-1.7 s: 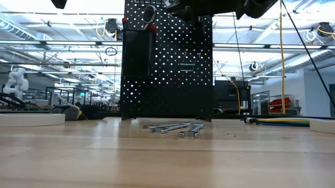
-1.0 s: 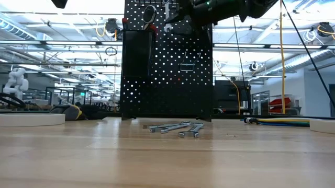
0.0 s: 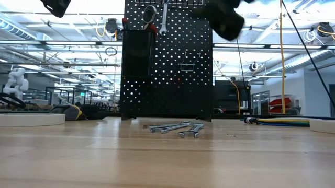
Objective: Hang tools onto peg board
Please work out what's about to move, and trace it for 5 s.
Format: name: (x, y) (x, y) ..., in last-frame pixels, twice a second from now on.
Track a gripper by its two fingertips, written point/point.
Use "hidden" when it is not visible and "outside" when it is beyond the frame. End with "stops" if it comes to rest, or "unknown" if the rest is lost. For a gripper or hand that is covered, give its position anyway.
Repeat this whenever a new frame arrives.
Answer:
silver combination wrench: (192, 130) (192, 130) (192, 130) (192, 130) (192, 130) (192, 130) (190, 129) (186, 126) (183, 125) (184, 126) (180, 128)
small silver wrench: (175, 127) (175, 127) (175, 127) (175, 127) (175, 127) (175, 127) (174, 127) (172, 127) (169, 127) (168, 127) (166, 127)
robot's left gripper: outside (126, 15)/outside (155, 67)/(160, 48) (168, 85)/(173, 73) (167, 100)/(171, 90) (165, 104)/(168, 95) (169, 98)/(172, 90) (184, 125)/(194, 118) (176, 128)/(189, 125) (160, 145)/(171, 145) (161, 143)/(167, 143)
robot's right gripper: outside/(188, 16) (206, 70)/(205, 80) (203, 92)/(203, 92) (189, 104)/(189, 104) (190, 109)/(190, 109) (192, 111)/(192, 111) (201, 124)/(201, 124) (205, 129)/(205, 129) (206, 129)/(206, 129) (204, 127)/(204, 127) (202, 126)/(202, 126)

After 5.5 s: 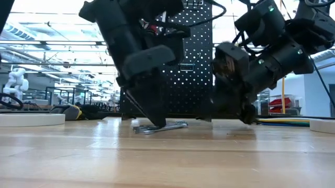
silver combination wrench: (164, 128) (164, 128) (164, 128) (162, 126) (163, 128) (163, 128) (160, 124) (160, 124) (163, 124) (163, 124) (163, 114)
robot's left gripper: (156, 124)/(159, 125) (155, 110)/(158, 110) (148, 113)/(151, 114) (155, 111)/(159, 110) (156, 113)/(161, 112) (154, 114)/(158, 114) (158, 113)/(162, 113) (163, 113)/(170, 112) (156, 132)/(163, 133) (147, 136)/(153, 137) (148, 135)/(149, 135)
robot's right gripper: (196, 114)/(196, 114) (176, 105)/(176, 105) (183, 118)/(183, 118) (184, 119)/(184, 119) (183, 117)/(183, 117) (181, 116)/(181, 116) (187, 122)/(187, 122) stops

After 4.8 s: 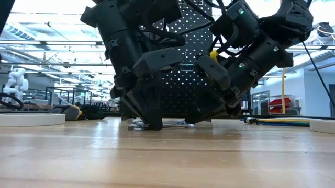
silver combination wrench: (162, 124) (165, 100) (167, 76) (161, 30) hidden hidden hidden hidden hidden hidden (191, 1)
robot's left gripper: (147, 137)/(148, 137) (145, 123)/(146, 123) (160, 83)/(161, 81) (167, 29)/(167, 28) outside outside outside outside outside outside outside
robot's right gripper: (187, 123)/(187, 123) (188, 93)/(189, 94) (218, 50)/(210, 60) (201, 29)/(201, 45) outside/(184, 10) outside outside outside outside outside outside

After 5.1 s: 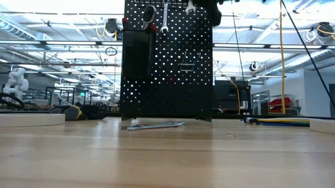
silver combination wrench: (191, 1) (176, 1) (174, 2) hidden hidden hidden hidden hidden hidden hidden hidden
robot's right gripper: outside outside (169, 3)/(169, 3) outside outside outside outside outside outside outside outside

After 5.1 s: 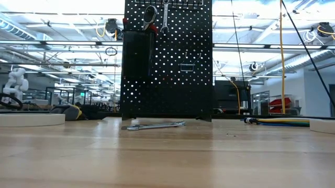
silver combination wrench: hidden hidden hidden hidden (182, 3) (182, 3) (180, 2) (178, 3) (178, 9) (178, 17) (177, 18)
robot's right gripper: outside outside outside outside (181, 10)/(181, 11) (181, 8)/(181, 8) (179, 3)/(179, 3) (178, 8)/(178, 8) (179, 18)/(179, 19) (179, 29)/(182, 36) (177, 32)/(181, 40)

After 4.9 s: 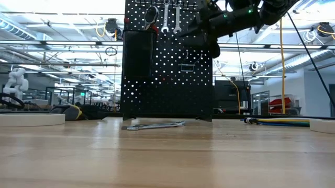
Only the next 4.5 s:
robot's left gripper: outside outside (145, 57)/(145, 52) (139, 109)/(139, 107) (138, 113)/(139, 111) (139, 112)/(141, 110) (139, 113)/(141, 111) (129, 125)/(134, 119) (135, 121)/(142, 113) (141, 114)/(149, 104)
robot's right gripper: (179, 36)/(182, 43) (177, 8)/(178, 19) (192, 21)/(194, 32) (186, 66)/(189, 73) (178, 107)/(178, 107) (178, 111)/(178, 111) (181, 130)/(181, 130) stops

